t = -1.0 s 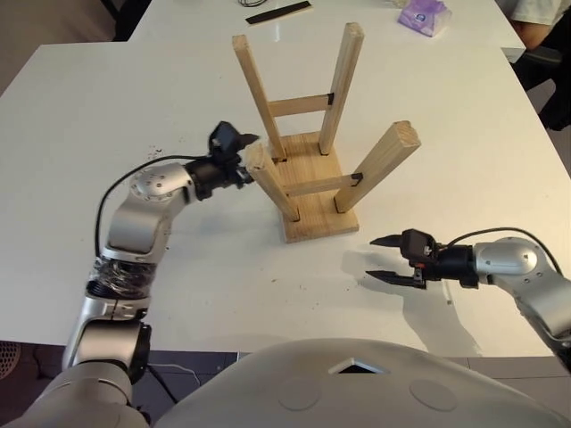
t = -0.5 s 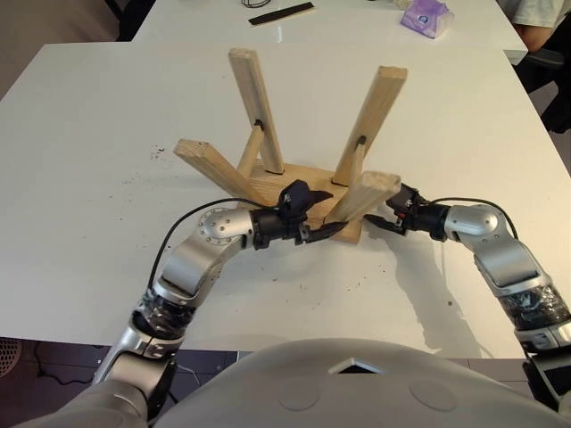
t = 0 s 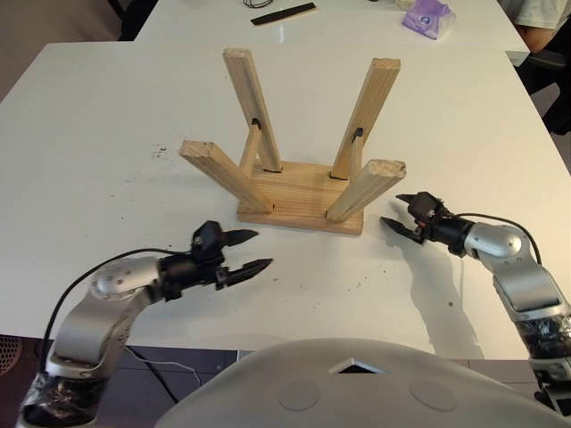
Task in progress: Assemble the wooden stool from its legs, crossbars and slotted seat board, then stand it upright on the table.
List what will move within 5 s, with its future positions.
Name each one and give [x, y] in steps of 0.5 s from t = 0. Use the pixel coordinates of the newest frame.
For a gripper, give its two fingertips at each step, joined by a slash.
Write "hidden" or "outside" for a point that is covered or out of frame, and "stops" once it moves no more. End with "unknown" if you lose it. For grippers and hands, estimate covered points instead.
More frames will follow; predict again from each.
wooden stool: [300, 166] [301, 166] [307, 179] [313, 193] [318, 199] [315, 198] [306, 180] [303, 173] [305, 179] [320, 163] [316, 157]
left gripper: [259, 233]/[273, 259] [223, 192]/[238, 217] [216, 194]/[232, 222] [209, 197]/[226, 228] [219, 219]/[234, 247] [239, 232]/[254, 260] [242, 223]/[260, 252] [242, 216]/[261, 241] [246, 215]/[265, 231] [265, 160]/[277, 155] [286, 198]/[305, 218]
right gripper: [395, 196]/[380, 217] [375, 202]/[364, 225] [390, 206]/[380, 232] [405, 210]/[395, 240] [403, 219]/[393, 249] [395, 225]/[384, 256] [404, 207]/[394, 238] [408, 184]/[403, 226] [400, 168]/[403, 227] [400, 152]/[405, 214] [402, 137]/[401, 188]

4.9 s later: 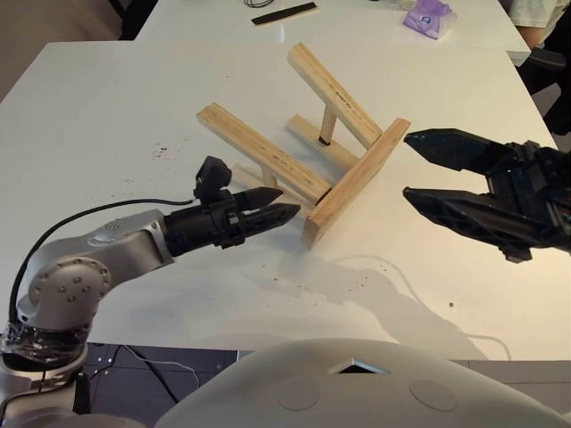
wooden stool: [316, 157] [316, 157] [315, 152] [307, 124] [292, 84] [302, 95] [312, 106] [304, 104] [295, 100] stops
left gripper: [284, 192]/[301, 208] [295, 223]/[321, 260] [310, 198]/[337, 217] [306, 164]/[322, 164] [281, 92]/[287, 72] [283, 109]/[292, 90] [286, 125]/[296, 107] [278, 127]/[288, 99] [264, 149]/[268, 113] [227, 163]/[204, 152] [216, 159]/[173, 163]
right gripper: [403, 138]/[402, 191] [398, 130]/[395, 175] [379, 136]/[377, 177] [383, 124]/[375, 157] [404, 98]/[393, 124] [406, 98]/[393, 125] [408, 97]/[393, 125] [409, 96]/[393, 125] [407, 103]/[390, 133] [440, 121]/[417, 135] [440, 136]/[413, 138]

